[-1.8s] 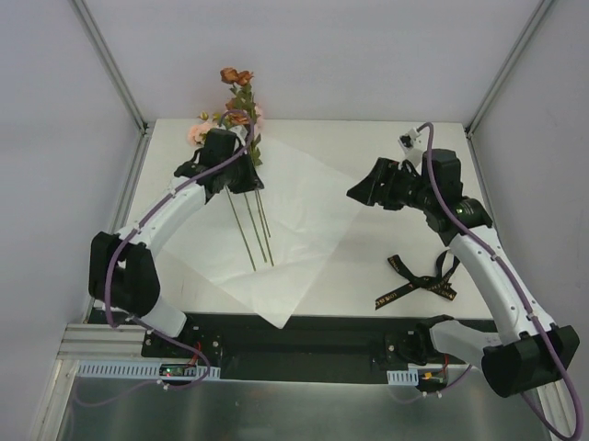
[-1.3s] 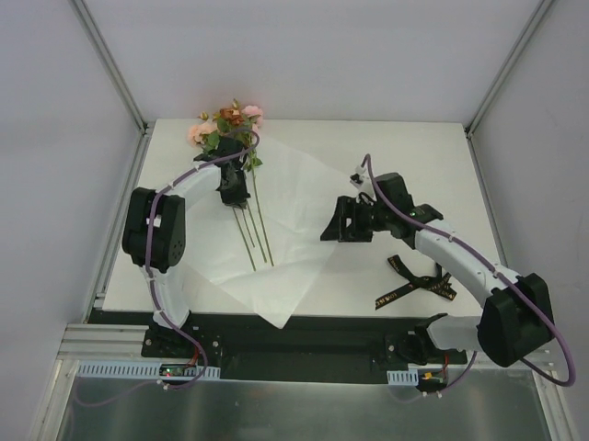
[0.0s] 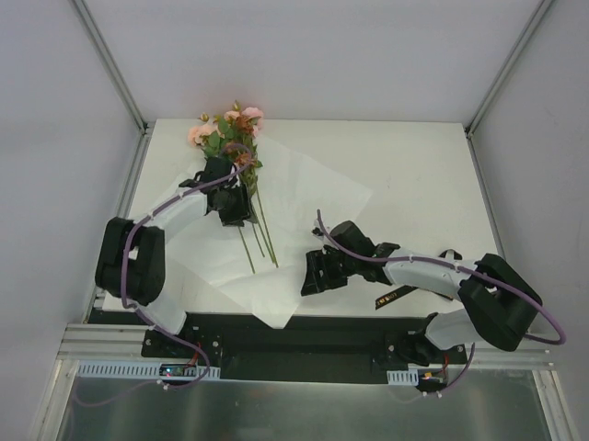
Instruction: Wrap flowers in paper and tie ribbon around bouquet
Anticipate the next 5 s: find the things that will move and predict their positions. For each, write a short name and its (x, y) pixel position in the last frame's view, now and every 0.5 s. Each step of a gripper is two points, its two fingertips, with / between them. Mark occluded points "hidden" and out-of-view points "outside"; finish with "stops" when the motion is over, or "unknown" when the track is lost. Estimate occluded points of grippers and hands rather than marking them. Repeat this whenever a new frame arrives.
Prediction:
white wrapping paper: (255, 223) (255, 223) (260, 220) (261, 220) (261, 220) (260, 220) (258, 216) (253, 205) stops
robot's left gripper: (246, 224)/(257, 221) (271, 285)/(271, 285) (279, 279)/(280, 279) (281, 279)/(282, 279) (281, 280)/(282, 280) (280, 280)/(280, 279) (267, 269)/(277, 268) (251, 273)/(260, 273) (245, 278)/(252, 277) (247, 259)/(251, 258) (258, 250)/(260, 249)
robot's right gripper: (301, 293)/(316, 289) (296, 301)/(310, 301) (292, 295)/(304, 300) (290, 298)/(301, 303) (303, 276)/(314, 283) (297, 291)/(307, 296) (293, 284)/(293, 284) (274, 246)/(274, 246) (272, 246)/(272, 246) (269, 238)/(270, 239) (273, 235)/(285, 240)

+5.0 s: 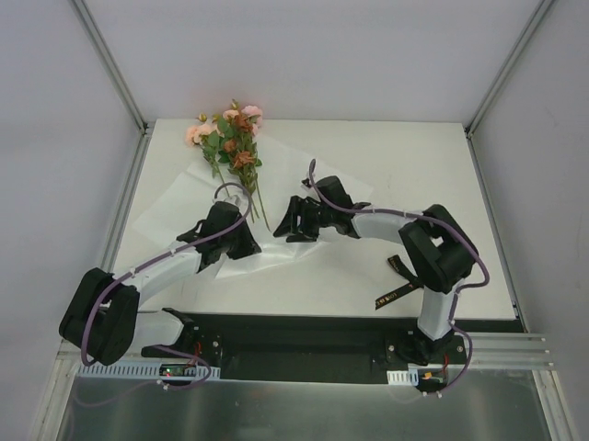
robot's left gripper: (258, 249)/(260, 249) (256, 248)/(260, 247) (261, 256)/(262, 255) (262, 252)/(263, 252) (263, 253)/(263, 252) (258, 250)/(263, 249) (241, 264)/(241, 264) (233, 268)/(233, 268) stops
robot's right gripper: (274, 235)/(286, 239) (291, 247)/(299, 247) (300, 250)/(302, 250) (328, 246)/(329, 246) (300, 244)/(305, 244) (308, 244)/(312, 244) (308, 244)/(312, 244) (307, 245)/(311, 245) (277, 236)/(288, 233) (233, 227)/(236, 226) (239, 230)/(243, 229)

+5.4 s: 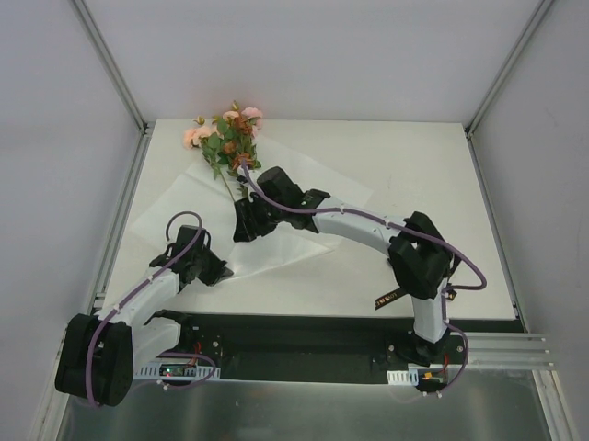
white wrapping paper: (250, 205) (250, 205) (250, 205) (250, 205) (253, 204) (260, 200) (267, 197) (273, 195) (280, 193) (285, 191) (285, 191)
robot's left gripper: (231, 273)/(231, 272) (230, 281)/(236, 272) (215, 296)/(222, 279) (214, 290)/(217, 280) (214, 278)/(214, 277) (233, 256)/(233, 255) (243, 248)/(244, 248) (266, 241)/(267, 241) (281, 243)/(282, 243) stops
robot's right gripper: (236, 239)/(247, 233) (251, 261)/(251, 261) (249, 261)/(249, 261) (248, 262)/(248, 262) (248, 262)/(248, 262) (248, 264)/(248, 264) (262, 261)/(262, 261) (277, 252)/(277, 252) (288, 246)/(289, 246) (281, 225)/(292, 229) (279, 229)/(279, 229)

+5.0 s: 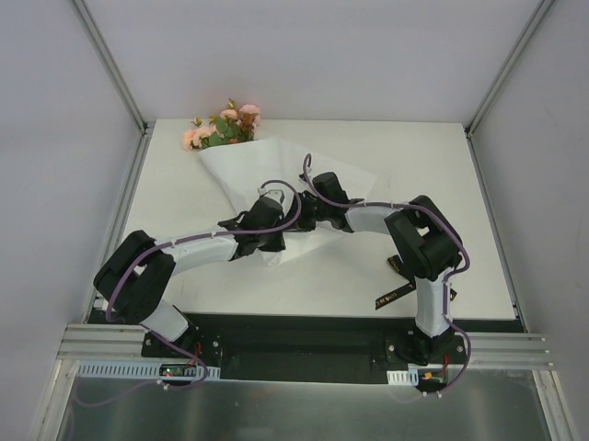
robot's left gripper: (284, 244)/(284, 244) (252, 212)/(261, 210) (252, 212)/(257, 209) (253, 218)/(257, 215) (254, 218)/(258, 216) (238, 207)/(240, 205) (231, 195)/(231, 195) (218, 186)/(218, 185) (211, 178)/(211, 177) (203, 165)/(203, 165) (200, 171)/(202, 167)
robot's right gripper: (278, 229)/(279, 229) (281, 227)/(281, 227) (285, 232)/(285, 232) (292, 230)/(303, 230) (270, 249)/(272, 248) (270, 252)/(271, 252) stops

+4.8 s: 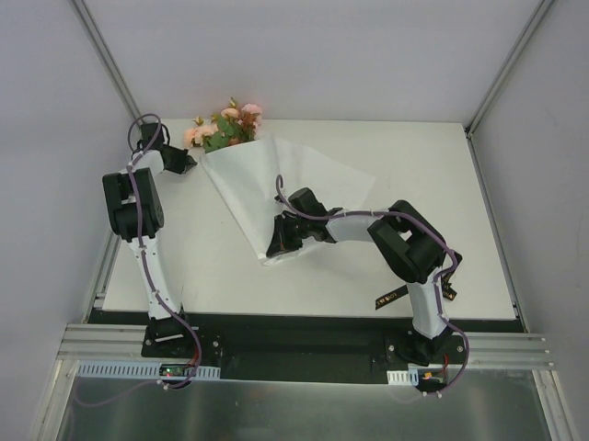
white wrapping paper: (283, 191) (284, 192) (284, 192) (284, 193) (284, 198) (283, 202) stops
orange flower stem: (248, 186) (248, 187) (248, 188) (248, 188) (248, 193) (248, 196) stops
peach flower stem: (224, 179) (224, 180) (224, 181) (225, 182) (224, 186) (224, 189) stops
pink flower stem: (256, 171) (256, 172) (257, 172) (258, 173) (258, 177) (259, 180) stops
pink and rust flower stem: (244, 169) (244, 170) (244, 171) (245, 172) (245, 176) (246, 179) stops
robot's left gripper: (196, 163)/(196, 162) (255, 213)/(257, 212) (269, 251)/(270, 250) (270, 260)/(272, 259) (267, 269)/(270, 267) (267, 271)/(267, 271) (267, 276)/(270, 275) (287, 263)/(288, 262) stops
robot's right gripper: (267, 255)/(267, 255) (268, 250)/(272, 249) (279, 240)/(282, 240) (283, 247)/(284, 247) (282, 248)/(283, 248) (281, 250)/(281, 250) (280, 251)/(281, 251) (308, 242)/(321, 244) (327, 248)/(340, 255) (335, 246)/(337, 249) (323, 243)/(323, 243)

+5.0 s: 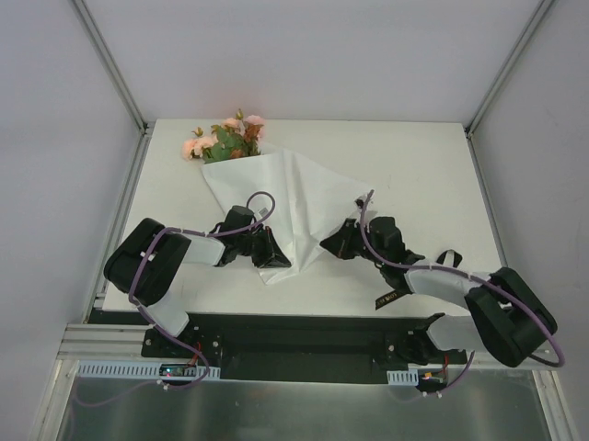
white wrapping paper: (281, 204) (267, 202) (263, 205) (259, 208) (256, 210) (252, 211) stops
robot's left gripper: (289, 263)/(290, 263) (288, 262)/(290, 261) (284, 239)/(285, 238) (287, 233)/(289, 232) (280, 237)/(284, 235) (252, 249)/(254, 248) (246, 254)/(250, 251) (215, 256)/(233, 237) (218, 250)/(234, 232) (219, 253)/(235, 235) (228, 235)/(230, 234)
robot's right gripper: (320, 242)/(320, 242) (304, 251)/(304, 251) (310, 253)/(310, 253) (292, 254)/(292, 254) (285, 257)/(285, 257) (270, 260)/(270, 260) (254, 267)/(256, 266) (252, 267)/(255, 265) (251, 268)/(255, 265) (251, 267)/(254, 265) (254, 258)/(264, 255)

